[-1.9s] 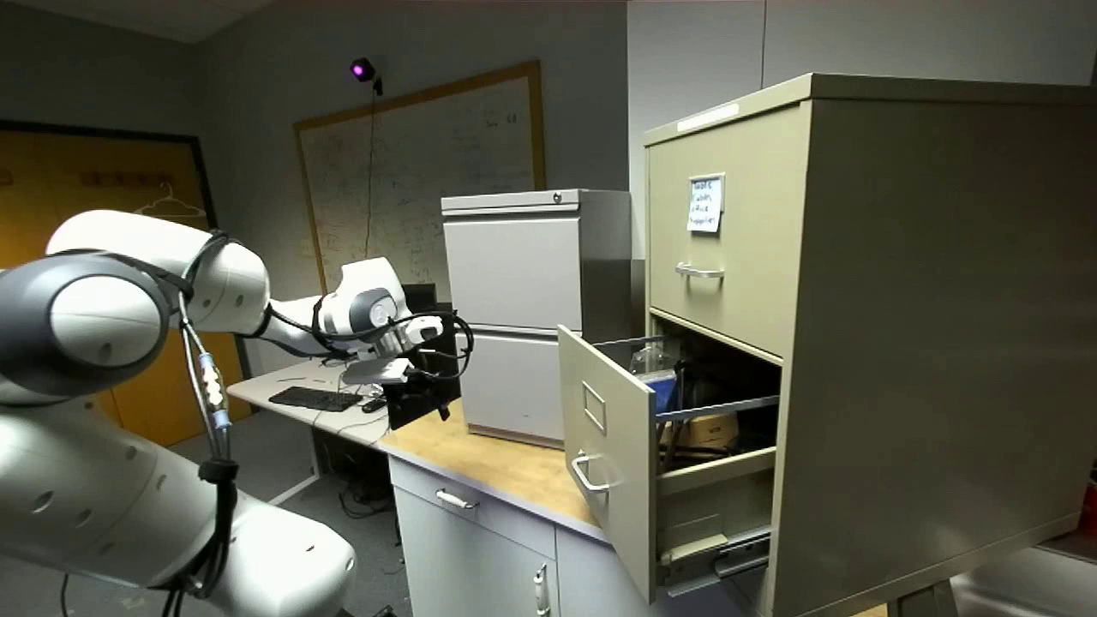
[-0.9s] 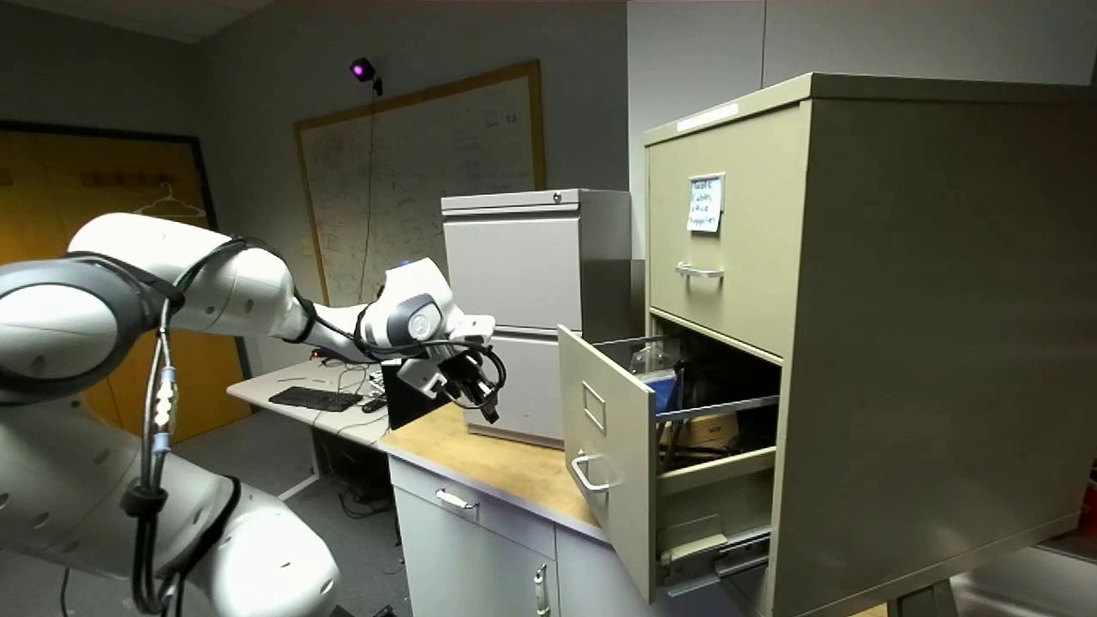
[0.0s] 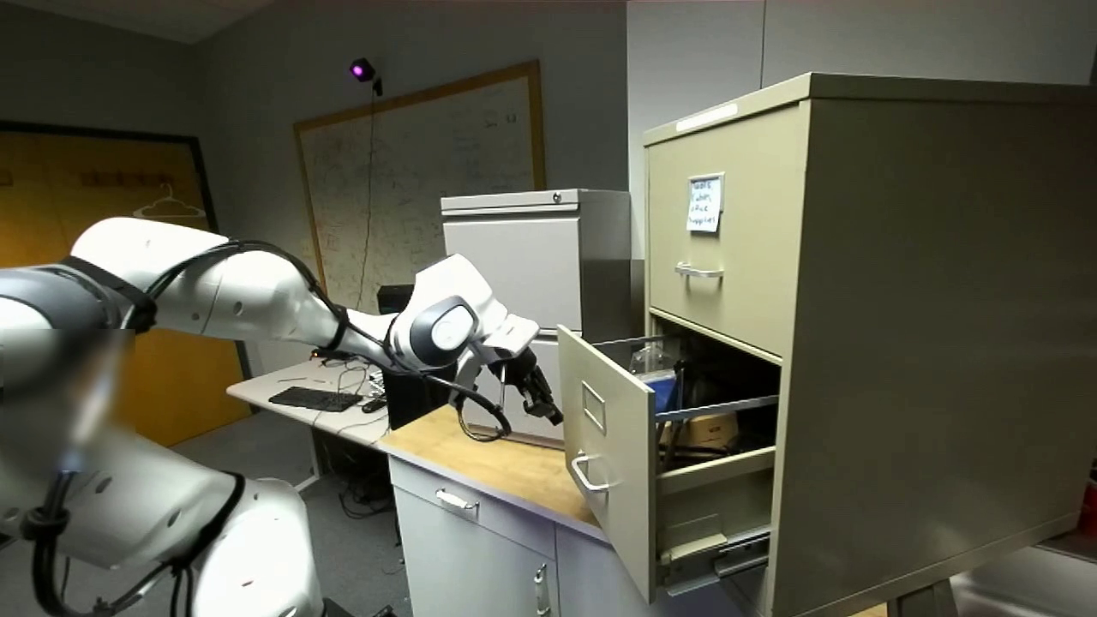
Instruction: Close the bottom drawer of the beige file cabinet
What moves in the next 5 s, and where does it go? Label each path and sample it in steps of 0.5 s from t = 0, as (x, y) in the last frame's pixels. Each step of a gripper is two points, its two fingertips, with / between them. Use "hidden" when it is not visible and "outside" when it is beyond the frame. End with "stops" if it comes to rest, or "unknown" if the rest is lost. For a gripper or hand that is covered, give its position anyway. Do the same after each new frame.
beige file cabinet drawer: (655, 451) (659, 449) (670, 447) (676, 446) (679, 446) stops
gripper: (560, 423)/(560, 423) (575, 410)/(575, 410) (586, 395)/(586, 395) (595, 355)/(595, 355) (588, 358)/(588, 358) (571, 369)/(571, 369) (590, 393)/(591, 392) (608, 382)/(608, 382) (610, 386)/(610, 385) (599, 376)/(599, 376) (606, 365)/(606, 365)

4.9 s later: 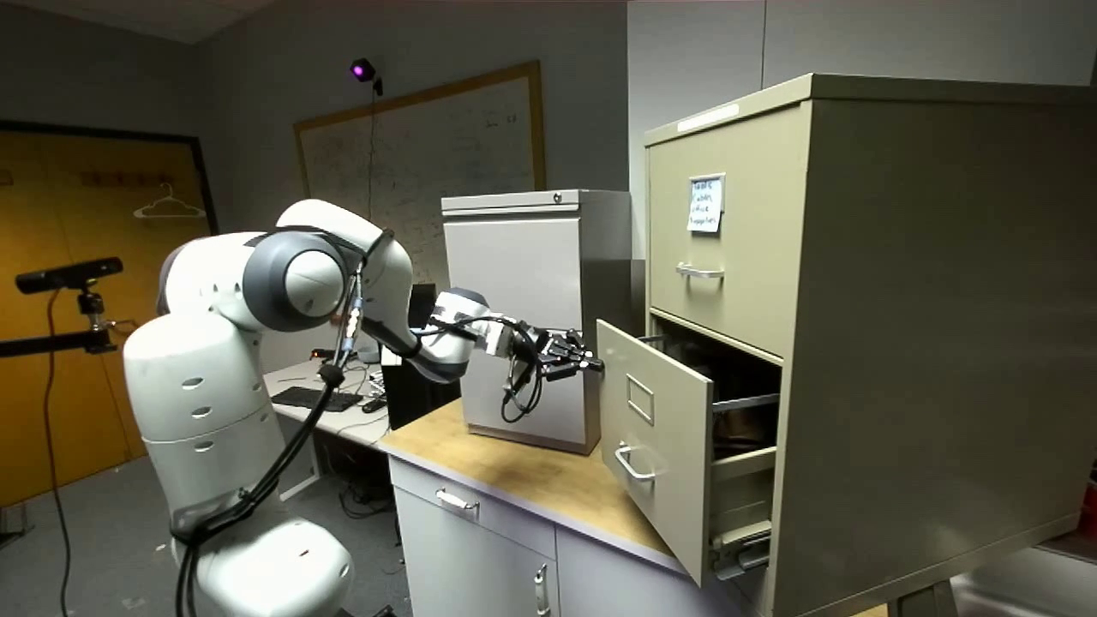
gripper: (604, 366)/(604, 365) (618, 357)/(618, 356) (631, 341)/(631, 341) (601, 353)/(601, 352) (604, 393)/(604, 392) (608, 429)/(608, 429) (636, 448)/(636, 448) (648, 389)/(648, 388) (643, 347)/(643, 346) (629, 345)/(629, 344) (627, 344)/(627, 344)

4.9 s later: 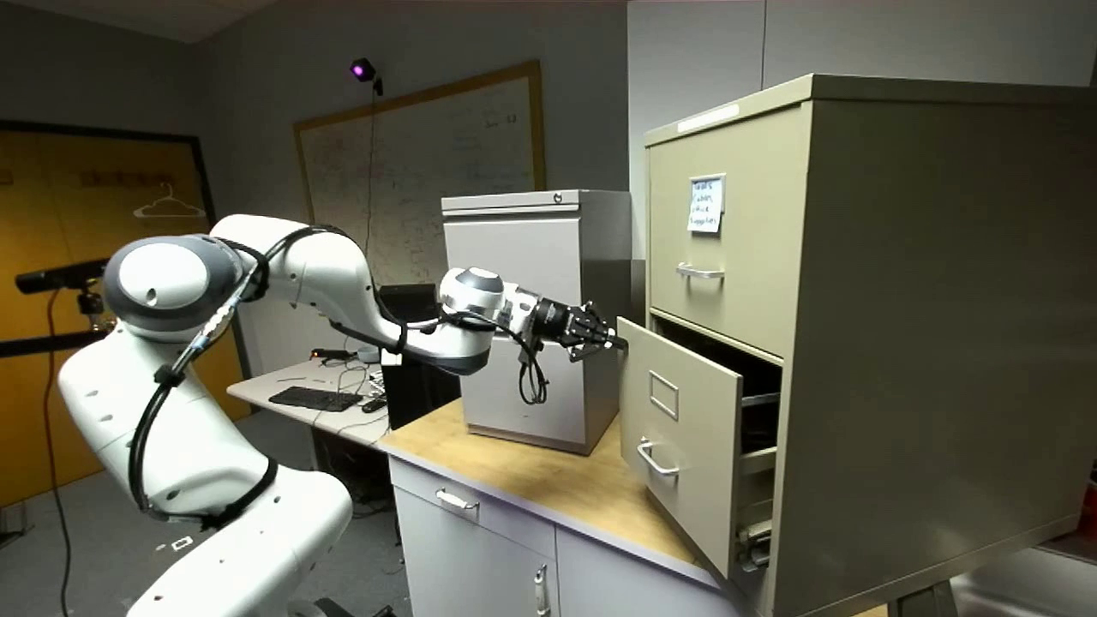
gripper: (627, 344)/(627, 344) (626, 358)/(626, 358) (634, 401)/(634, 400) (628, 420)/(628, 419) (603, 390)/(603, 390) (607, 399)/(607, 399) (628, 421)/(628, 420) (639, 437)/(639, 437) (658, 466)/(659, 465) (648, 447)/(648, 447) (638, 432)/(639, 431)

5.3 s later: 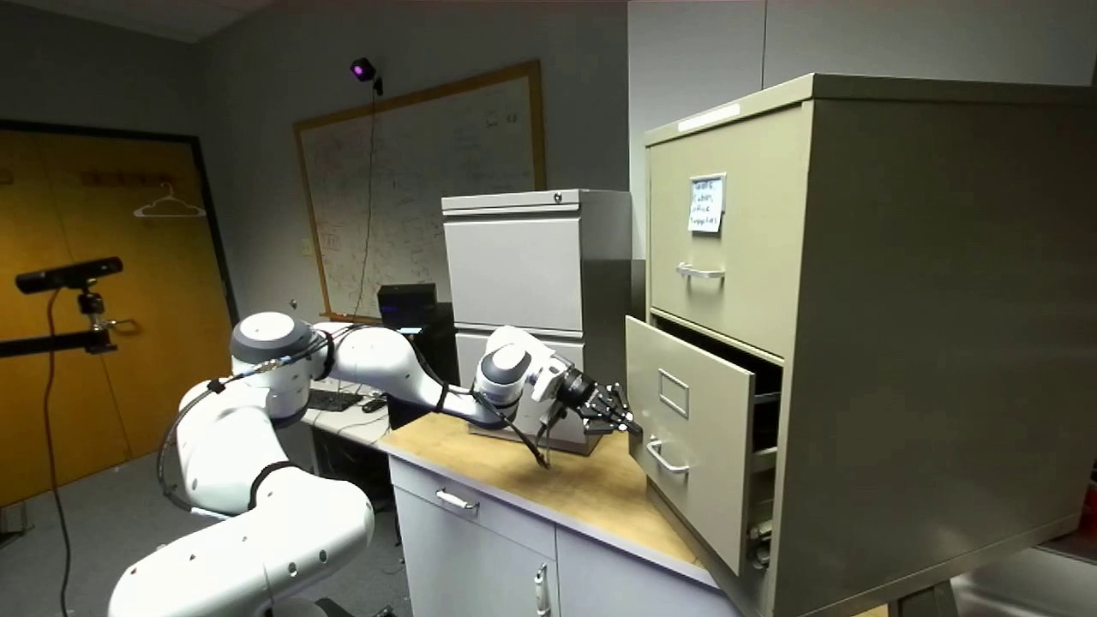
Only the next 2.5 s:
gripper: (639, 431)/(640, 431) (643, 425)/(643, 425) (645, 415)/(645, 414) (646, 414)/(646, 414) (644, 413)/(644, 413) (640, 408)/(640, 407)

